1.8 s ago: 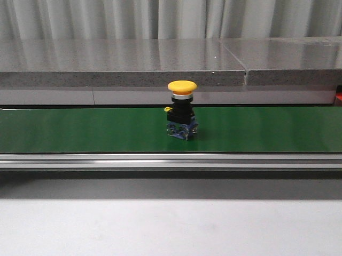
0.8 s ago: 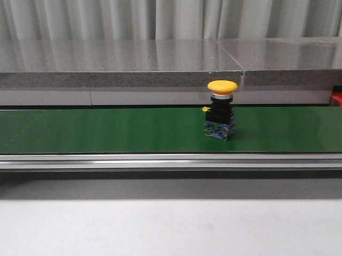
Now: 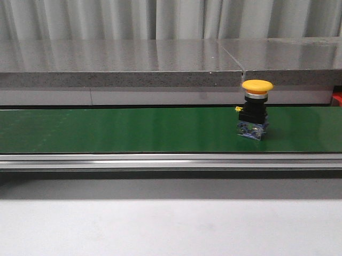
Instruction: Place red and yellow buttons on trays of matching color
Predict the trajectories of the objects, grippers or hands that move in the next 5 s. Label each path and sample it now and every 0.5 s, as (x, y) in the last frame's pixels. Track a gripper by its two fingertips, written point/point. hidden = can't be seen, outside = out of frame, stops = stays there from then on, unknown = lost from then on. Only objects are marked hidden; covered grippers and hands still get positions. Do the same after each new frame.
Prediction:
yellow push button: (254, 110) (276, 109) (299, 110) (322, 110) (334, 102) hidden hidden hidden hidden hidden hidden
robot's right gripper: outside outside (337, 81)/outside (311, 99)/(340, 98) (313, 104)/(331, 103) outside outside outside outside outside outside

